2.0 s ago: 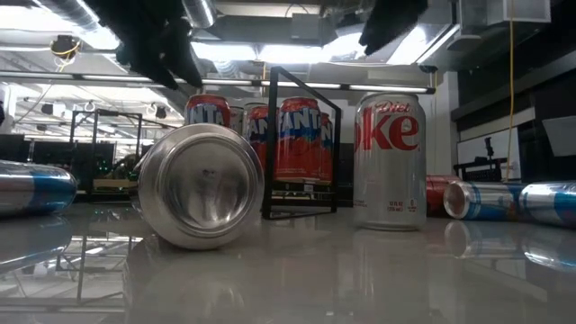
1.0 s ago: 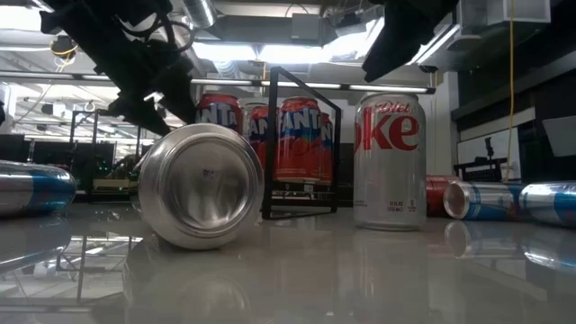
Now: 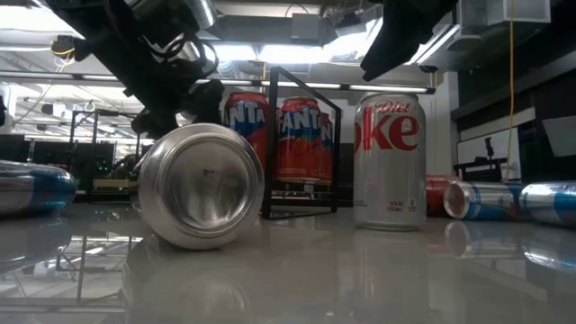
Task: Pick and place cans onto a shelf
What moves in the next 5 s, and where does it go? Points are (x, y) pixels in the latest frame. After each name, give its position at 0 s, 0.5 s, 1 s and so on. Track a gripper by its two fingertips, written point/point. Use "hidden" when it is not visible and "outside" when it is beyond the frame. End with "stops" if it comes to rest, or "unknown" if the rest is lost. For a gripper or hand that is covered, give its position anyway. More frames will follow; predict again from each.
orange Fanta can: (245, 136) (254, 134) (261, 133) (266, 132) stops
robot's left gripper: (197, 149)/(227, 143) (215, 143)/(243, 128) (222, 136)/(250, 117) (224, 135)/(250, 114) (222, 124)/(246, 105) (220, 84)/(231, 47) (187, 104)/(206, 53) (41, 105)/(98, 81) (0, 113)/(69, 101) outside outside/(1, 126)

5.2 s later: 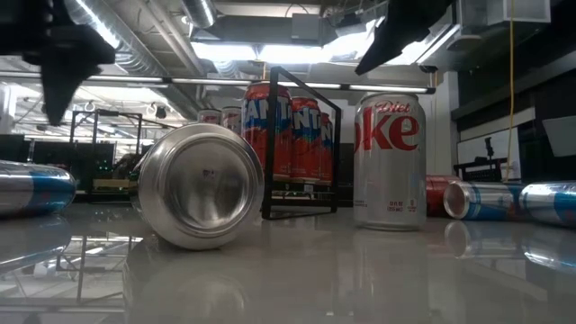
blue and silver Red Bull can: (27, 189) (27, 189) (27, 189) (36, 190) (51, 185) (73, 177) (115, 169) (155, 162) (187, 105) (232, 43) (256, 22)
silver soda can: (198, 186) (198, 186) (198, 186) (198, 186) (198, 186) (198, 186) (205, 186) (233, 188) (234, 188) (217, 187) (193, 186)
robot's left gripper: outside/(52, 126) outside/(71, 159) (6, 183)/(79, 192) (36, 214)/(104, 215) (56, 217)/(97, 217) (131, 199)/(159, 190) (185, 178)/(208, 162) (219, 161)/(238, 147) (229, 108)/(245, 90) (281, 9)/outside outside
robot's right gripper: (361, 66)/(356, 74) (358, 63)/(354, 71) (358, 63)/(354, 71) (359, 64)/(353, 71) (359, 64)/(353, 71) (362, 59)/(352, 71) (376, 39)/(353, 65) (376, 39)/(353, 65) (376, 39)/(353, 65) (376, 38)/(354, 65) outside/(341, 40)

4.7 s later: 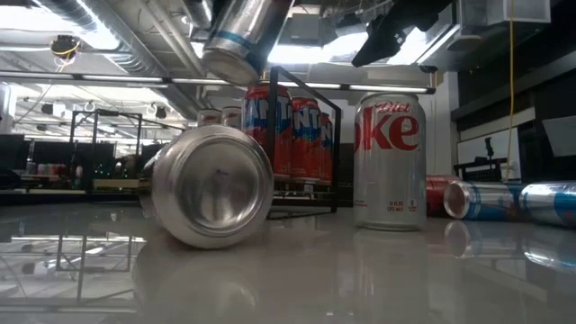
blue and silver Red Bull can: (254, 23) (257, 21) (259, 16) (262, 36) (263, 43) (263, 46) (266, 50) (270, 53) (291, 61) (323, 69) (337, 77)
silver soda can: (208, 186) (183, 185) (172, 185) (151, 185) (93, 183) (27, 177) hidden hidden hidden hidden hidden
robot's left gripper: outside outside outside outside (331, 14)/outside (332, 10)/outside (333, 10)/outside (336, 25)/outside (332, 40)/outside (322, 63)/(312, 9) (266, 96)/(247, 34)
robot's right gripper: (377, 34)/(354, 64) outside outside outside outside outside/(265, 4) outside/(269, 0) outside/(273, 6) outside/(285, 14) (358, 14)/(318, 35) (360, 14)/(321, 38)

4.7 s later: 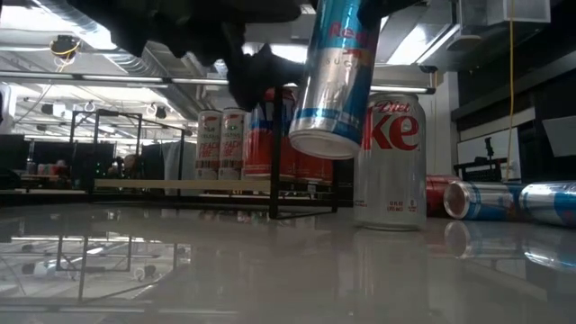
blue and silver Red Bull can: (337, 72) (337, 80) (336, 87) (335, 123) (331, 143) (327, 145) (322, 145) stops
robot's left gripper: (312, 71)/(300, 15) (233, 121)/(213, 59) (235, 121)/(223, 59) (252, 128)/(254, 85) (257, 128)/(262, 89) (259, 125)/(262, 88) (262, 121)/(266, 82) (279, 96)/(281, 50) (296, 70)/(301, 29) (307, 25)/outside (307, 57)/(316, 28)
robot's right gripper: (360, 15)/(320, 36) (366, 21)/(328, 46) (356, 33)/(327, 56) (346, 82)/(319, 96) (339, 105)/(314, 114) (334, 103)/(309, 113) (343, 100)/(303, 115) (344, 61)/(304, 86) (387, 41)/(341, 64) (412, 48)/(369, 64) (405, 55)/(363, 71)

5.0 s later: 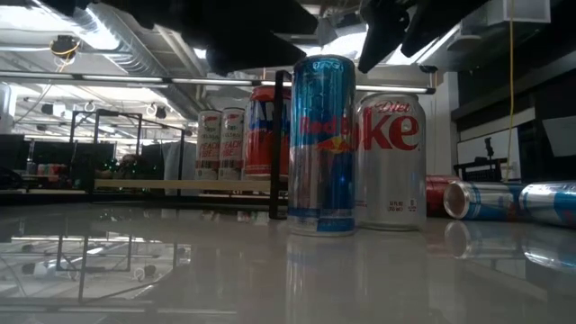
blue and silver Red Bull can: (322, 145) (324, 145) (326, 145) (328, 146) (335, 144) (336, 144) (338, 131) (334, 71) (292, 28) (234, 18) (220, 45)
robot's left gripper: (307, 57)/(316, 28) (308, 75)/(319, 50) (313, 84)/(325, 61) (320, 109)/(332, 90) (329, 118)/(342, 98) (330, 115)/(342, 98) (333, 111)/(343, 94) (329, 47)/(340, 17) (282, 1)/outside outside (207, 44)/(213, 36)
robot's right gripper: (405, 55)/(363, 71) (404, 54)/(363, 71) (404, 54)/(363, 71) (404, 54)/(363, 71) (404, 54)/(363, 71) (404, 55)/(363, 71) (404, 55)/(363, 71) (407, 43)/(366, 62) outside/(379, 20) stops

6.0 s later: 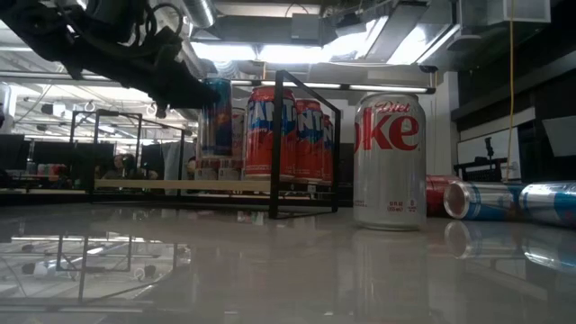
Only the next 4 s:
blue and silver Red Bull can: (215, 118) (221, 131) (226, 142) stops
robot's left gripper: (214, 104)/(218, 98) (223, 123)/(227, 118) (223, 132)/(227, 127) (223, 132)/(228, 127) (225, 129)/(230, 122) (224, 129)/(230, 121) (216, 112)/(226, 106) (219, 101)/(227, 91) (195, 83)/(208, 72)
robot's right gripper: outside outside/(333, 21) (345, 21)/(321, 39) (316, 16)/(305, 33) (301, 13)/(298, 29) (295, 4)/(292, 21) (292, 5)/(292, 21) (291, 5)/(292, 21) (281, 38)/(287, 47)

